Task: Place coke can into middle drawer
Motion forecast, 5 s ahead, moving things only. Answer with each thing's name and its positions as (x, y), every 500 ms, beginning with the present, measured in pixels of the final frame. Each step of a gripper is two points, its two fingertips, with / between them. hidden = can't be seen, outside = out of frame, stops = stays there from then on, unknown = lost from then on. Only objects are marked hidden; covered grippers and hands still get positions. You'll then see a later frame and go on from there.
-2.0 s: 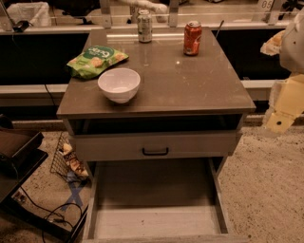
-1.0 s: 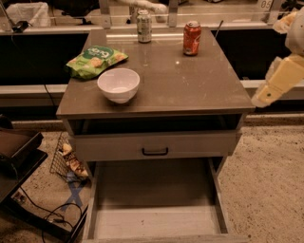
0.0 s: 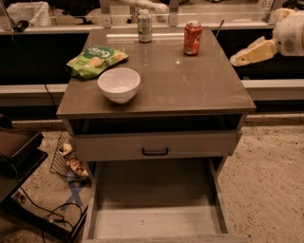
red coke can: (192, 38) (192, 38) (192, 38) (192, 38) (192, 38) (192, 38) (192, 38) (192, 38) (189, 37) (181, 38) (177, 38)
robot gripper: (232, 62)/(274, 13) (218, 55)/(267, 17) (217, 51)/(267, 12) (205, 52)/(250, 17) (194, 52)/(233, 22) (184, 52)/(219, 26) (177, 50)/(211, 28) (172, 46)/(199, 27) (169, 43)/(188, 27) (171, 39)/(180, 28) (171, 37)/(177, 28)

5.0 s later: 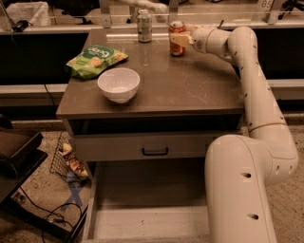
red coke can: (177, 38) (176, 38) (174, 37) (187, 22) (211, 1) hidden (254, 11) (277, 83) (289, 124) (267, 130) (228, 145)
robot gripper: (171, 37)/(177, 28) (169, 37)/(176, 27) (168, 36)/(174, 27) (180, 22)/(186, 14) (203, 0)/(211, 0) outside (245, 4)/(255, 0) (265, 85)/(275, 67) (279, 125)/(290, 110) (257, 131)/(268, 115) (221, 150)/(229, 131)

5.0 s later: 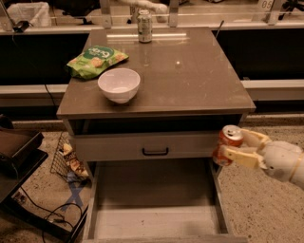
red coke can: (228, 145) (207, 161) (199, 170) (196, 176) (183, 184) (167, 193) (150, 203) (146, 208) (142, 213) stops
robot gripper: (221, 150)/(229, 131) (204, 169)/(211, 146) (197, 179)/(203, 155) (195, 186)/(199, 160) (183, 194)/(186, 169) (166, 204)/(168, 179) (149, 213)/(149, 189) (146, 219)/(144, 195) (143, 224)/(140, 201) (142, 225)/(139, 198) (141, 226)/(139, 196)

